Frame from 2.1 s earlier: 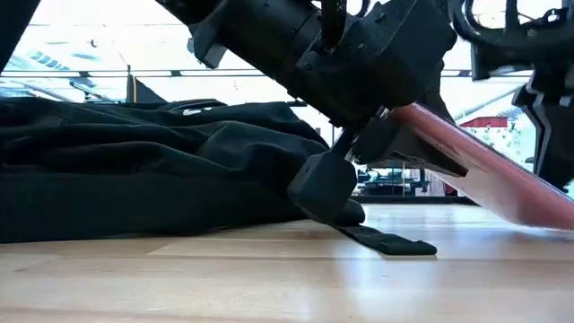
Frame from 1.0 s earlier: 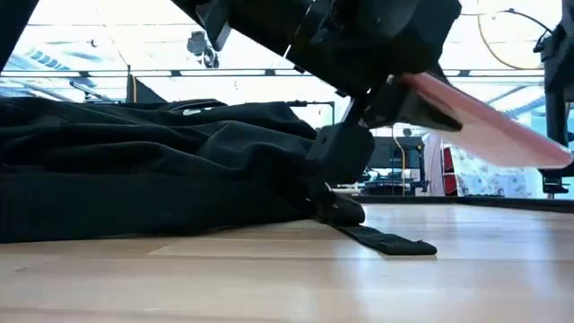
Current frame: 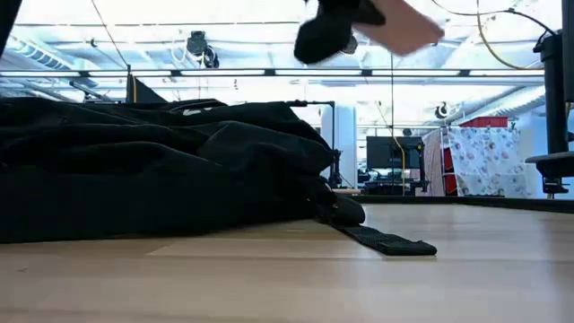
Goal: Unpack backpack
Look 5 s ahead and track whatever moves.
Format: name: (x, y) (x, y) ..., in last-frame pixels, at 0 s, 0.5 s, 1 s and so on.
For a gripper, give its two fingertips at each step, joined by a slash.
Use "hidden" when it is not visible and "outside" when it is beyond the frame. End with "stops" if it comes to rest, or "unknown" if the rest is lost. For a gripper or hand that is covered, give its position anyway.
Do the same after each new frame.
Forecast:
pink phone: (388, 15) (314, 4) (231, 35) (213, 61) (207, 85) (201, 109) (203, 112) (200, 127) hidden hidden hidden
left gripper: (385, 22)/(392, 4) (310, 3)/(317, 0) (230, 40)/(236, 29) (213, 66)/(220, 57) (208, 90)/(215, 81) (203, 114)/(211, 105) (205, 118)/(213, 109) (205, 118)/(211, 112) (208, 105)/(213, 98) (211, 92)/(214, 84) (207, 95)/(215, 90)

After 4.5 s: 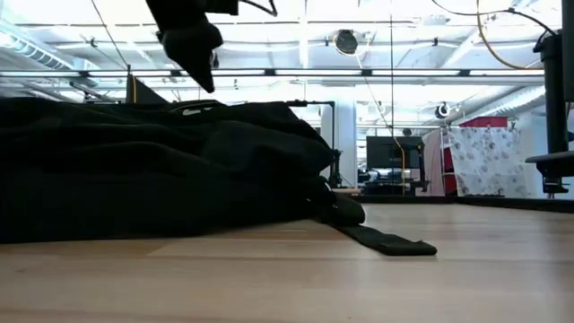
black backpack: (157, 170) (157, 170) (157, 170) (157, 172) (157, 171) (157, 170) (157, 170) (157, 171) (157, 173) (157, 162) (142, 144)
left gripper: (211, 92)/(214, 84) (207, 95)/(215, 90) (203, 97)/(215, 95) (212, 125)/(223, 122) (230, 107)/(238, 103) (199, 79)/(208, 76) (164, 87)/(182, 87) (175, 122)/(204, 123) (194, 148)/(212, 147) (207, 105)/(217, 103) outside
right gripper: outside outside outside outside outside outside (443, 25)/(439, 20) (417, 52)/(412, 47) (406, 67)/(400, 61) (403, 69)/(397, 64) (366, 48)/(361, 43)

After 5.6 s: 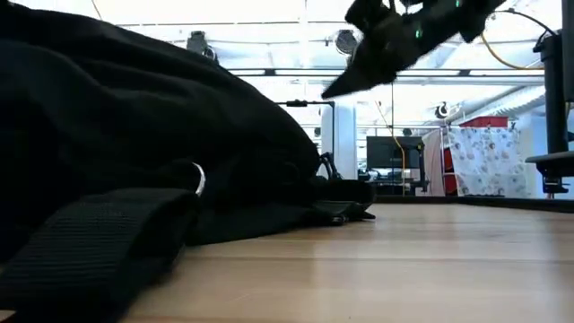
black backpack: (136, 149) (139, 147) (142, 145) (143, 144) (143, 144) (152, 146) (160, 148) (169, 150) (169, 151) (180, 168) (195, 177)
left gripper: outside outside outside (153, 23)/(172, 21) (167, 22)/(186, 14) (154, 17)/(175, 10) (141, 13)/(165, 5) (127, 8)/(154, 0) (74, 32)/(95, 29) (76, 35)/(96, 26) (84, 33)/(104, 21)
right gripper: (325, 99)/(322, 95) (312, 131)/(307, 127) (299, 164)/(292, 159) (295, 185)/(285, 179) (302, 188)/(291, 183) (317, 150)/(308, 145) (332, 112)/(324, 107) (346, 74)/(340, 69) (283, 69)/(278, 66) (329, 129)/(322, 125) (360, 135)/(352, 131)

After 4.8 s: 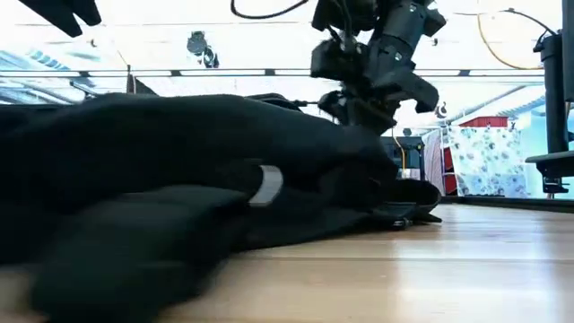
black backpack: (187, 179) (202, 171) (206, 166) (207, 169) (205, 171) (200, 171) (196, 171) stops
left gripper: (77, 36)/(97, 24) (88, 43)/(107, 32) (114, 61)/(135, 57) (159, 82)/(183, 82) (174, 101)/(199, 99) (196, 83)/(222, 78) (218, 64)/(244, 57) (232, 53)/(258, 44) stops
right gripper: (356, 165)/(348, 161) (357, 95)/(351, 91) (336, 62)/(330, 57) (327, 70)/(320, 65) (347, 86)/(340, 80) (350, 117)/(339, 111) (353, 148)/(338, 142) (353, 169)/(337, 162) (350, 173)/(334, 167) (346, 178)/(332, 171) (351, 182)/(337, 177)

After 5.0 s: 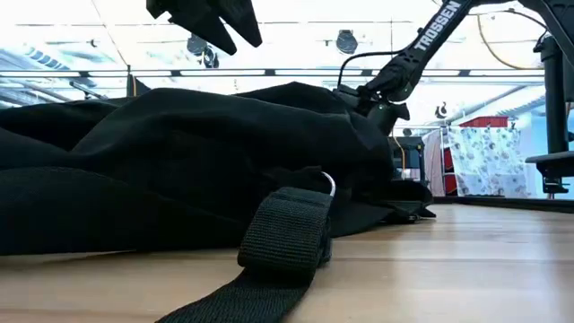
black backpack: (193, 171) (195, 171) (194, 172) (194, 172) (197, 173) (202, 173) (218, 166) (245, 162) (282, 159) (273, 150) (305, 135)
left gripper: (233, 54)/(259, 46) (231, 52)/(256, 45) (227, 50)/(249, 42) (228, 52)/(251, 44) (228, 52)/(251, 45) (229, 52)/(252, 46) (225, 52)/(246, 49) (221, 51)/(238, 45) (188, 26)/(198, 19) (168, 69)/(185, 63) (187, 121)/(205, 108)
right gripper: (351, 182)/(337, 177) (400, 179)/(386, 174) (368, 170)/(355, 166) (355, 181)/(344, 176) (361, 185)/(352, 180) (380, 184)/(372, 180) (405, 143)/(396, 139) (430, 115)/(421, 112) (460, 95)/(451, 92) (468, 57)/(459, 54) (488, 13)/(479, 10)

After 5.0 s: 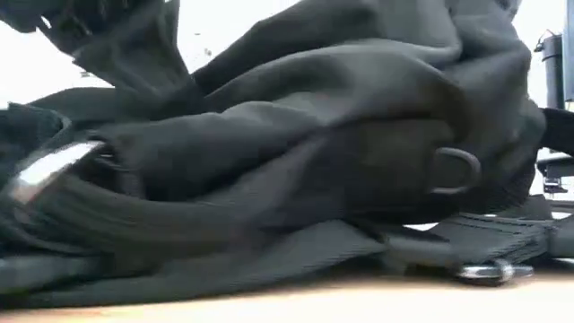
black backpack: (305, 135) (332, 112) (327, 121) (335, 135) (343, 148) (352, 161) (328, 157) (305, 153) (293, 153) stops
left gripper: (187, 121)/(205, 108) (215, 136)/(231, 126) (205, 4)/(226, 0) (209, 54)/(229, 49) (214, 103)/(232, 98) (219, 152)/(235, 146) (225, 125)/(239, 119) (230, 98)/(242, 92) (226, 48)/(246, 39) (231, 35)/(259, 21) (243, 50)/(278, 30)
right gripper: (488, 13)/(479, 10) outside outside outside outside (483, 128)/(472, 124) (425, 93)/(415, 87) (368, 58)/(359, 50) (350, 49)/(341, 41) (360, 50)/(344, 45) (381, 55)/(354, 53)

